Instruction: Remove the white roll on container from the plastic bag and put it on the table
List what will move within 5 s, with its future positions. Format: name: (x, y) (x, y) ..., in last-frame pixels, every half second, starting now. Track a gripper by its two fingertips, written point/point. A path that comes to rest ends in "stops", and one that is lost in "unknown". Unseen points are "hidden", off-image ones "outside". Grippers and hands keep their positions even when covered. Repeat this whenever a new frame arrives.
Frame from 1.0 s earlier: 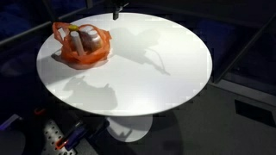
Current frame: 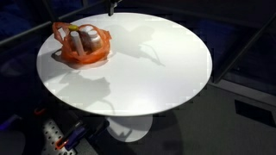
white roll-on container: (78, 44) (78, 44) (78, 44) (78, 44) (78, 44) (78, 44) (78, 44) (80, 40) (82, 33) (94, 21) (111, 21)
black robot gripper: (85, 6)/(110, 16) (79, 9)/(104, 15) (69, 18)/(94, 21) (67, 23)/(92, 25) (65, 28)/(91, 29) (63, 32)/(88, 33) (67, 35)/(83, 34) (71, 31)/(81, 30) (73, 23)/(83, 22) (85, 8)/(96, 7) (104, 5)/(114, 5)

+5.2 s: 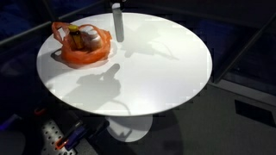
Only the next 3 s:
white roll-on container: (118, 23) (125, 42) (127, 51) stops
black robot gripper: (111, 7)/(122, 8) (119, 29)/(130, 31) (122, 40)/(132, 42) (119, 38)/(133, 41) (112, 29)/(132, 34) outside outside

